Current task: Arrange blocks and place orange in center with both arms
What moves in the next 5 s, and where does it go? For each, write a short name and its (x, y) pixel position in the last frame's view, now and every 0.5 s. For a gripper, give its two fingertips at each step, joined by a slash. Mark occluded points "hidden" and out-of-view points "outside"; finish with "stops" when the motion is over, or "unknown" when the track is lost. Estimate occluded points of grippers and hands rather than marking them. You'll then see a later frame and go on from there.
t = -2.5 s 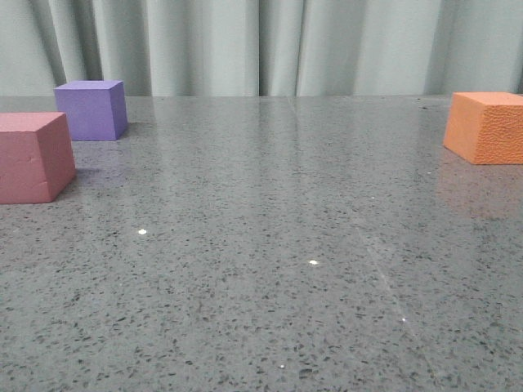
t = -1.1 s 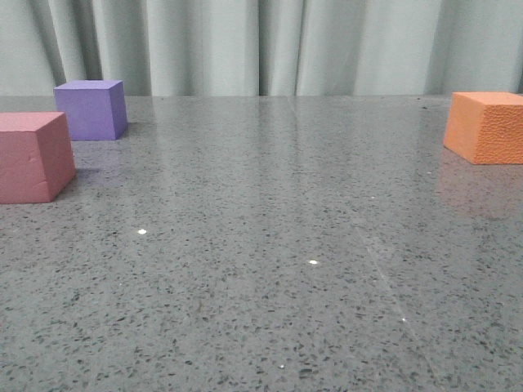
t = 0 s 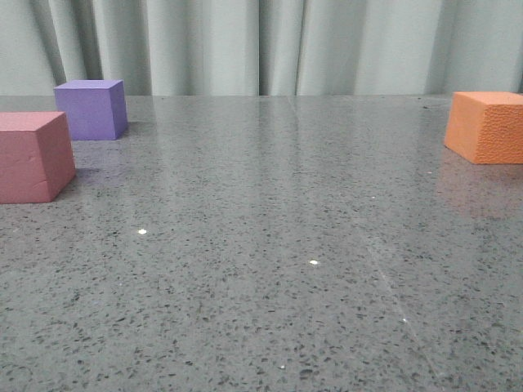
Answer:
orange block: (488, 127) (488, 127) (488, 127) (483, 119) (418, 80) (319, 79) (268, 125) (264, 128) stops
robot's right gripper: outside (485, 46)/outside (465, 96)/outside (467, 115)/(513, 115) (386, 31)/(430, 38) (277, 70)/(323, 73) (247, 109)/(292, 111) (238, 108)/(296, 112) (241, 46)/(305, 50) outside outside

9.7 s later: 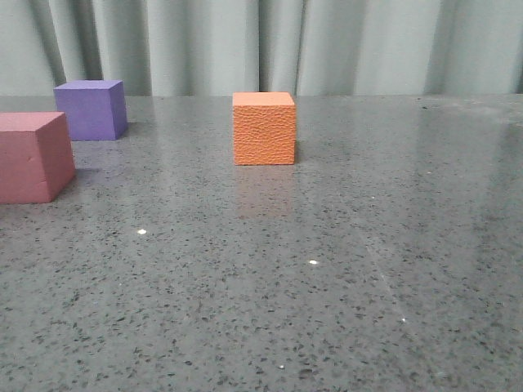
orange block: (264, 128) (264, 128) (264, 128) (264, 128) (264, 128) (264, 128) (264, 128) (259, 119) (210, 85) (105, 35) (43, 57)
robot's left gripper: outside outside outside outside (232, 39)/(298, 31) (233, 76)/(298, 70) (232, 112)/(295, 108) (242, 119)/(282, 117) (220, 42)/(259, 43) (97, 17)/(139, 21) (30, 43)/(74, 44)

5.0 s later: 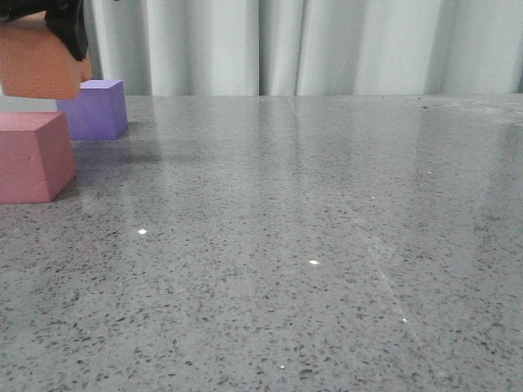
orange block: (43, 57) (49, 73) (55, 92) (60, 110) (66, 128) stops
robot's left gripper: (30, 43)/(74, 44) (38, 61)/(80, 58) (53, 94)/(93, 93) (59, 115)/(98, 115) (49, 115)/(107, 115) (31, 80)/(97, 80) outside outside outside outside outside

